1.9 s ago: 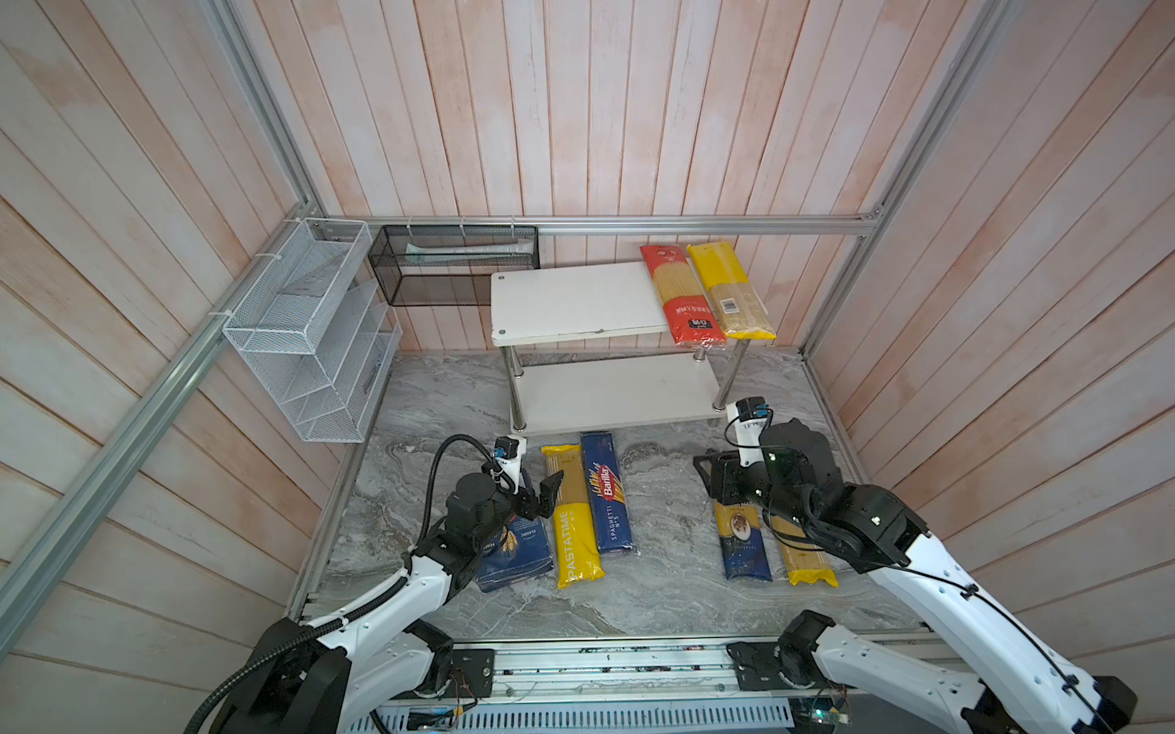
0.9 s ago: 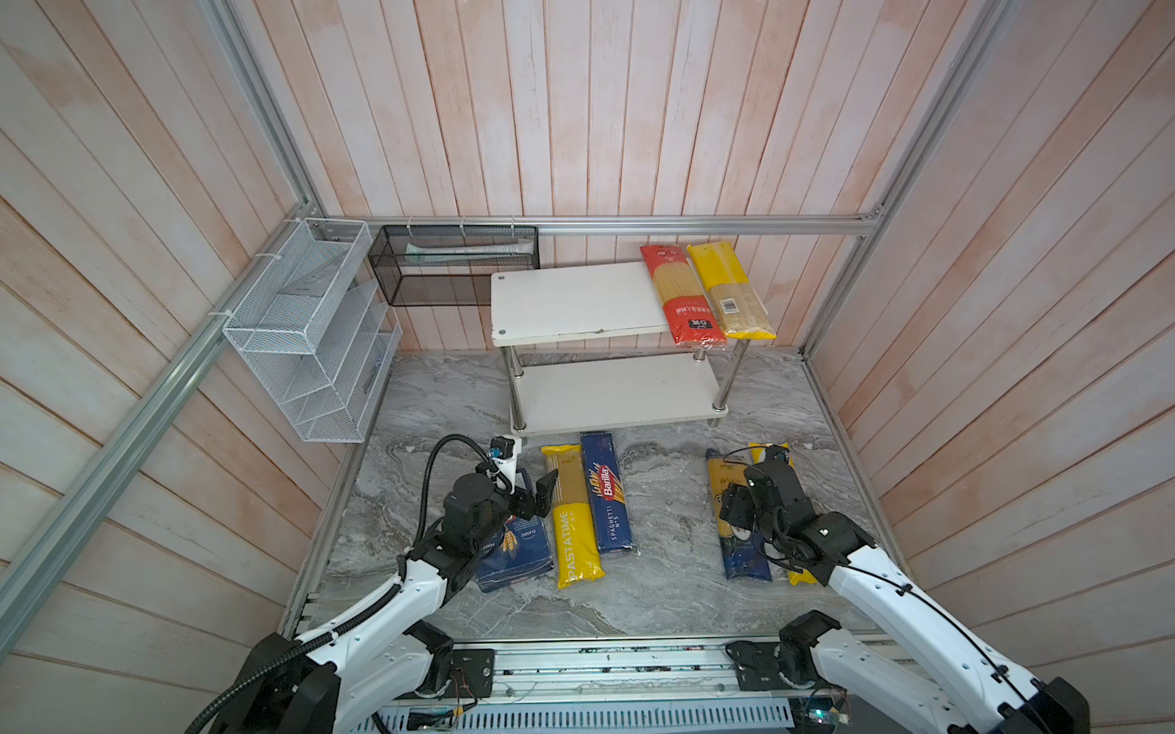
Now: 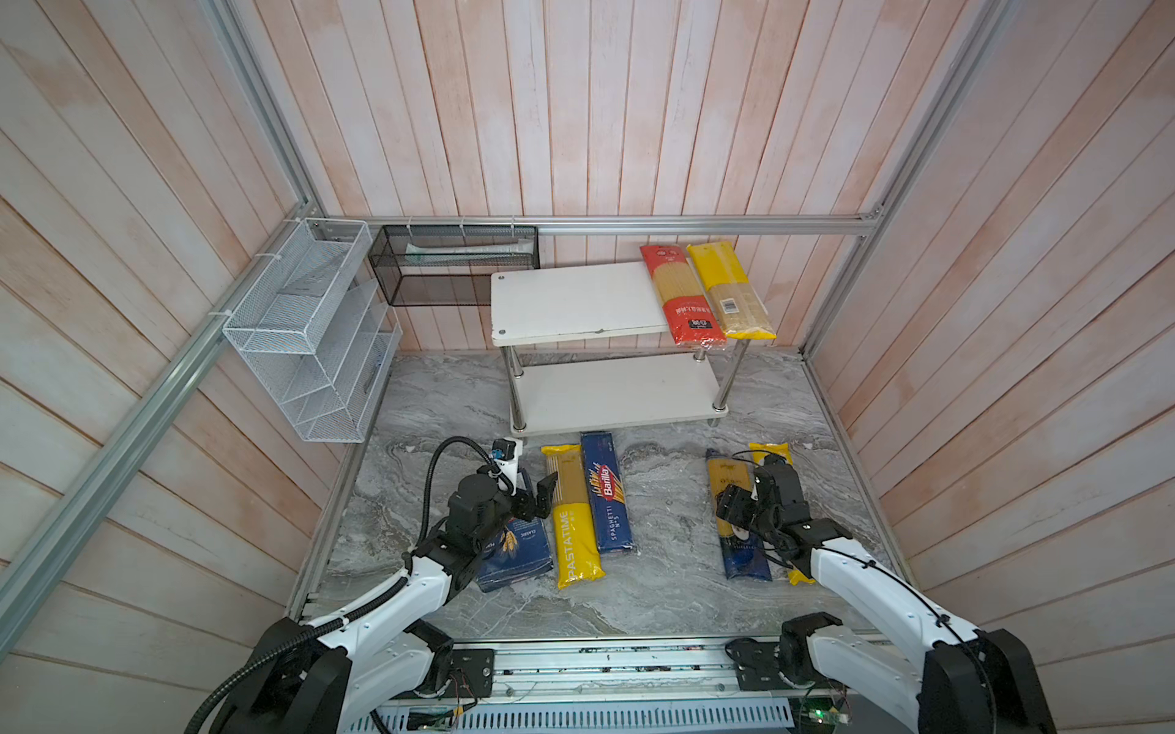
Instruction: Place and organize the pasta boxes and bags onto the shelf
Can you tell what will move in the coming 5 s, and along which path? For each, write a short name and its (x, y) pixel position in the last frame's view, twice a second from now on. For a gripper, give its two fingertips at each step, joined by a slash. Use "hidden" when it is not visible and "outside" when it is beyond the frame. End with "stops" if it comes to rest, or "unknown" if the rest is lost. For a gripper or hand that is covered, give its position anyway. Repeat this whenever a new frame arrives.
blue and yellow spaghetti bag: (738, 514) (730, 512) (715, 513) (706, 513) (705, 512) (690, 510) stops
robot's right gripper: (719, 497)/(750, 510) (705, 503)/(734, 515) (676, 509)/(707, 513) (719, 489)/(754, 502) (694, 492)/(726, 501) (663, 496)/(700, 496) (671, 527)/(713, 525) (668, 522)/(711, 521) (667, 521)/(704, 522) (674, 524)/(701, 526) (680, 531)/(695, 532)

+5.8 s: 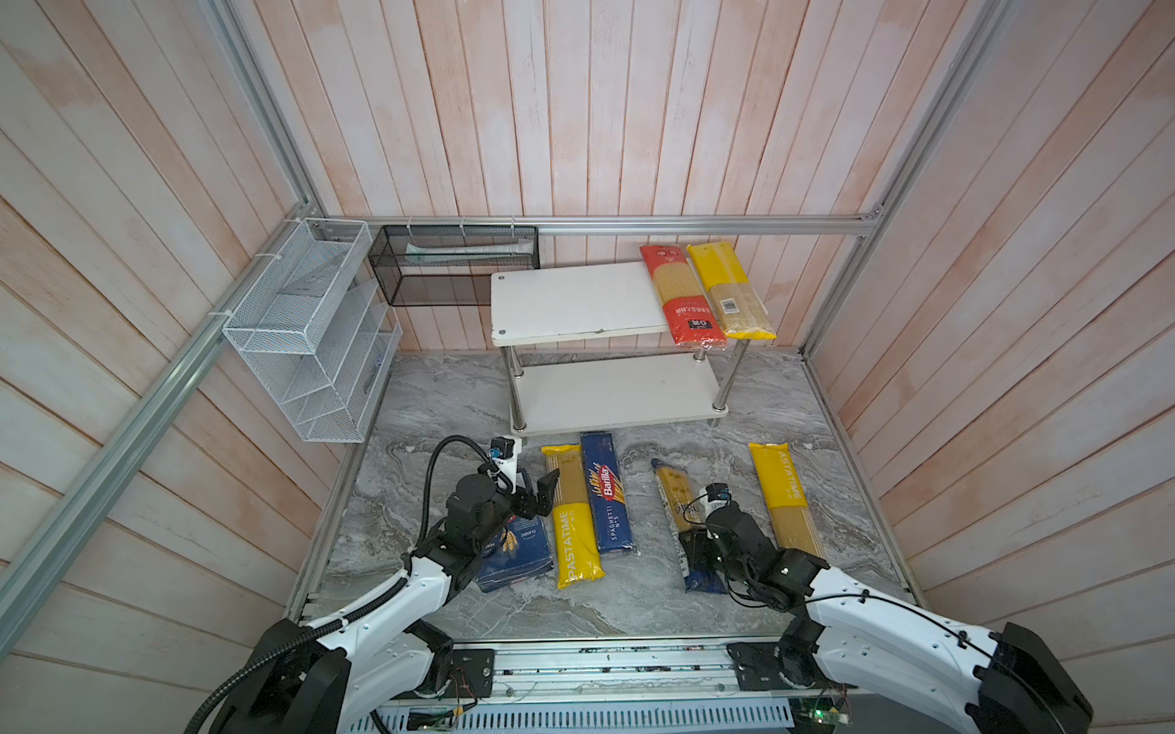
blue and yellow spaghetti bag: (688, 525) (676, 514) (663, 498) (648, 475) (649, 441) (642, 395) (644, 351) (637, 320) (636, 299) (648, 292) (650, 293)
robot's right gripper: (681, 535)/(692, 535) (671, 525)/(681, 523) (657, 508)/(667, 505) (645, 487)/(655, 482) (646, 454)/(658, 449) (642, 407)/(655, 402) (646, 364)/(659, 360) (636, 333)/(649, 329) (627, 307)/(640, 303) (641, 302)/(654, 300) (636, 298)/(659, 296)

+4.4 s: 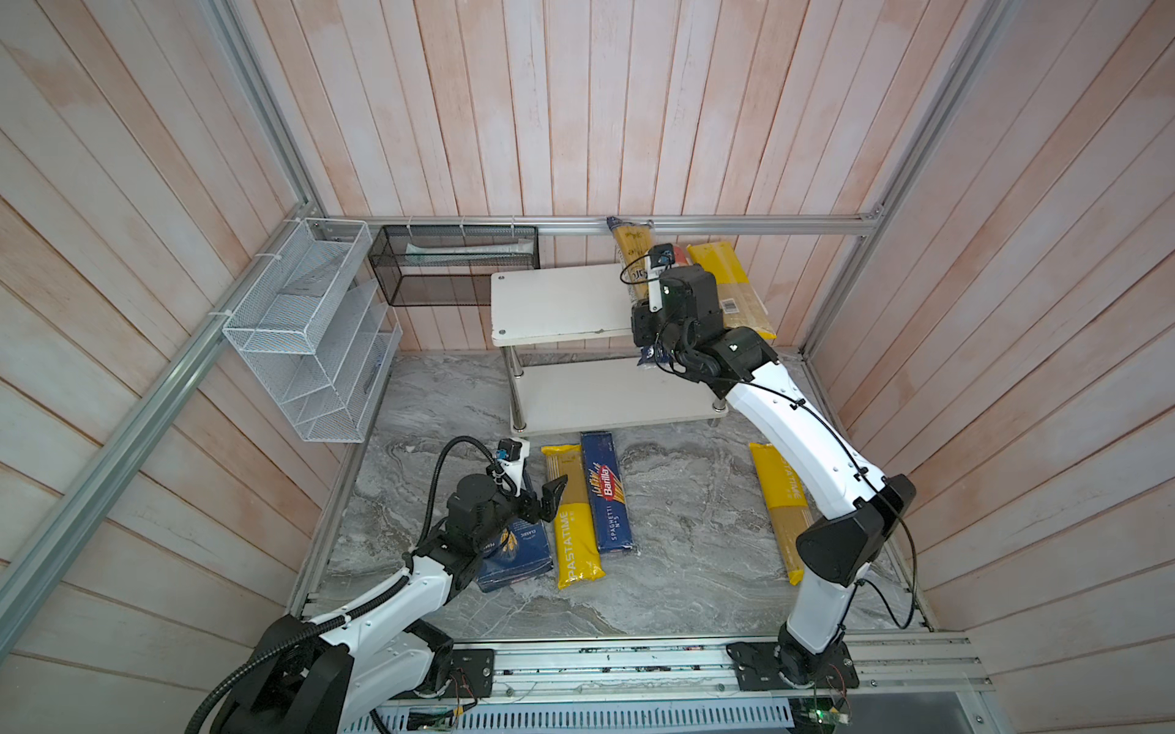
robot's right gripper: (638, 303)/(651, 301) (640, 300)/(656, 298) (630, 279)/(659, 277) (662, 312)/(680, 308) (640, 361)/(654, 357) (636, 358)/(649, 354) (653, 369)/(668, 365) (705, 452)/(725, 451) (738, 454)/(768, 463) (765, 495)/(795, 512) (764, 495)/(793, 514)

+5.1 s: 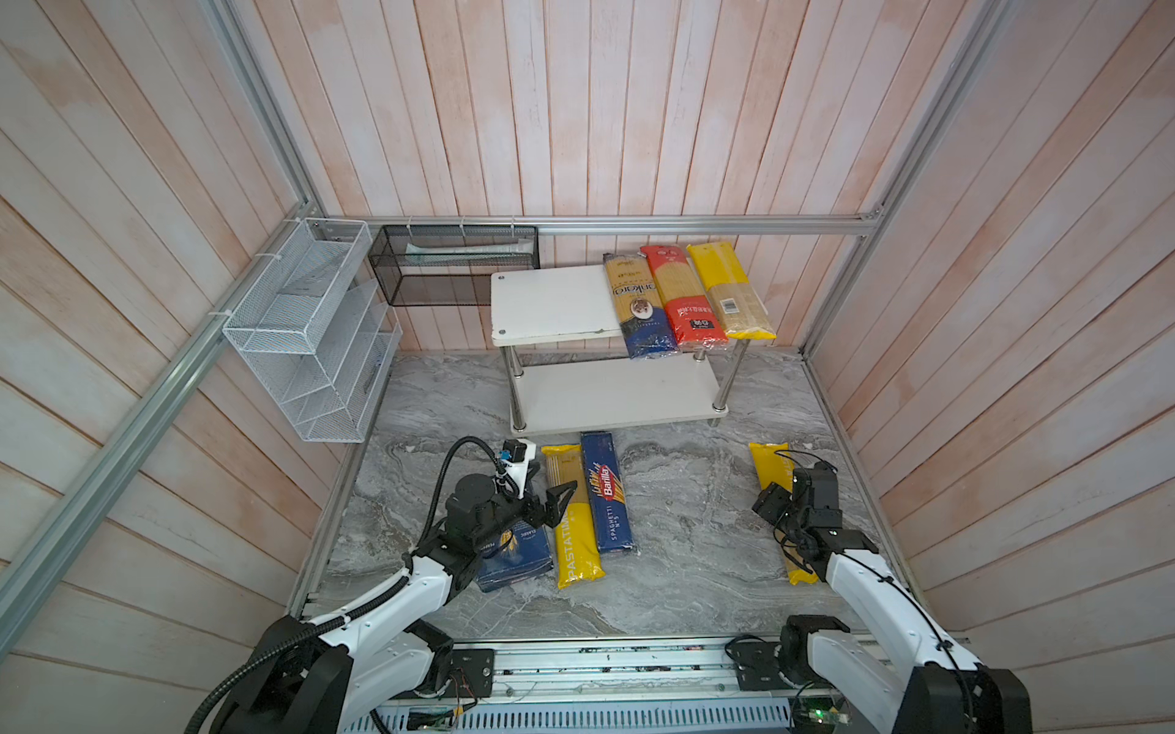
yellow spaghetti bag: (791, 514) (791, 514) (791, 514) (791, 514) (791, 514) (791, 514) (791, 514) (791, 514) (791, 514) (772, 519) (749, 527)
robot's right gripper: (763, 494)/(791, 514) (759, 489)/(785, 509) (738, 488)/(761, 506) (774, 457)/(802, 477) (784, 464)/(808, 487) (763, 477)/(784, 498) (741, 492)/(759, 512) (788, 463)/(812, 486) (789, 478)/(808, 503) (769, 481)/(788, 504) (732, 498)/(755, 517)

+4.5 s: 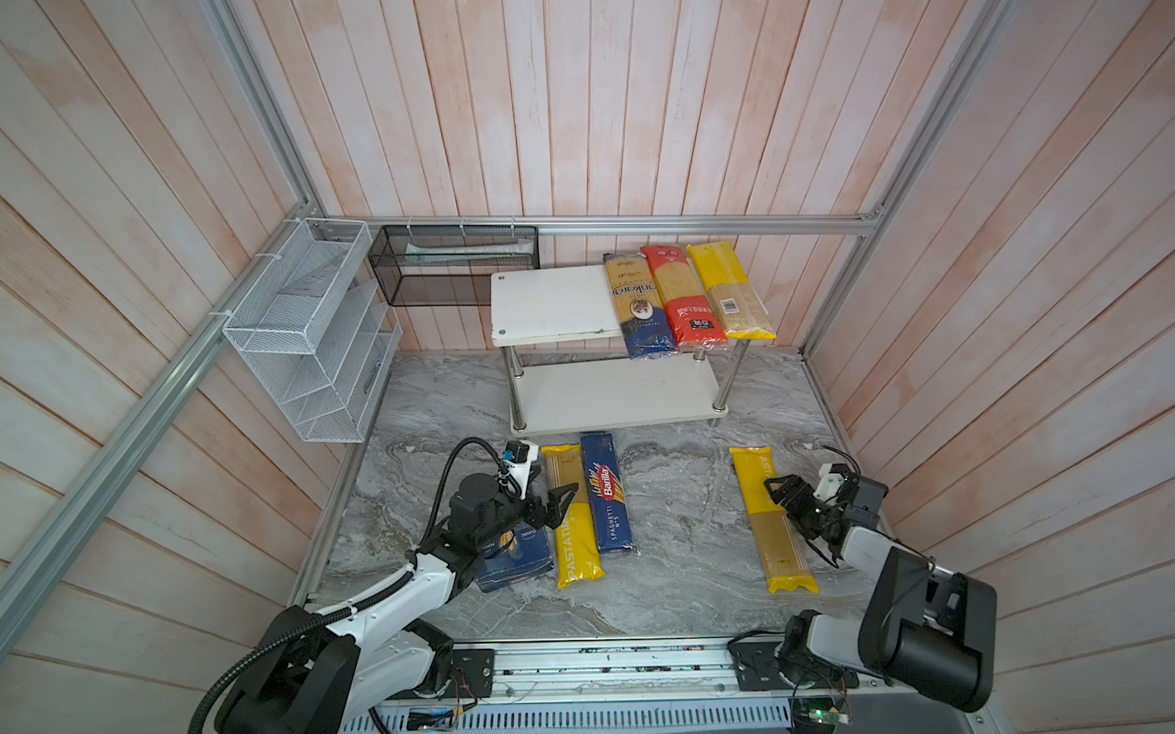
yellow spaghetti bag: (771, 519) (747, 527) (717, 531) (701, 532) (701, 532) (701, 532) (701, 532) (700, 529) (699, 532) (696, 524) (668, 509)
robot's right gripper: (766, 483)/(784, 505) (730, 499)/(754, 518) (709, 508)/(736, 525) (677, 506)/(719, 518) (680, 535)/(725, 542) (681, 534)/(724, 541) (682, 534)/(720, 540) (685, 529)/(713, 534) (695, 535)/(704, 537) (698, 537)/(707, 539) (669, 506)/(677, 505)

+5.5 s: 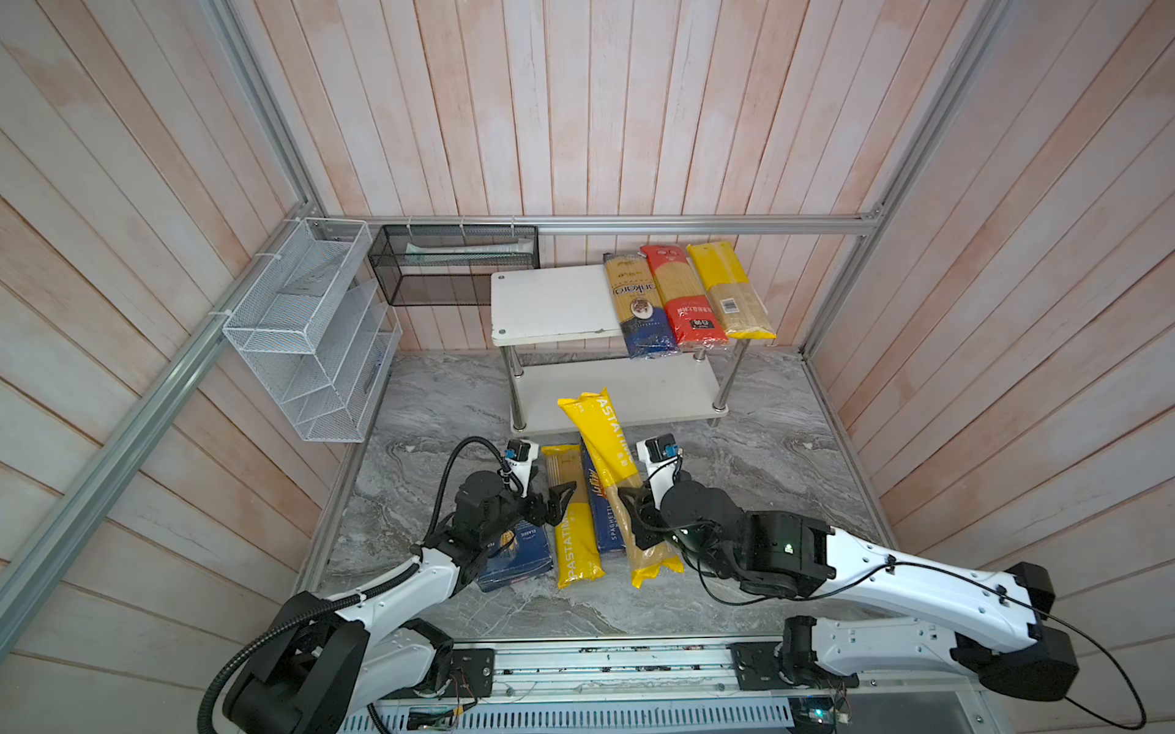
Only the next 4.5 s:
yellow spaghetti bag: (622, 488) (607, 437) (611, 352) (589, 296) (589, 293) (589, 305) stops
robot's left gripper: (538, 469)/(575, 485) (537, 467)/(573, 483) (524, 461)/(564, 476) stops
robot's right gripper: (620, 490)/(629, 486) (600, 446)/(611, 442) (609, 358)/(619, 356) (582, 298)/(591, 297) (585, 293)/(596, 292) (582, 283)/(604, 281) (571, 279)/(595, 274) (514, 366)/(538, 347) (594, 478)/(617, 464) (603, 486)/(628, 476)

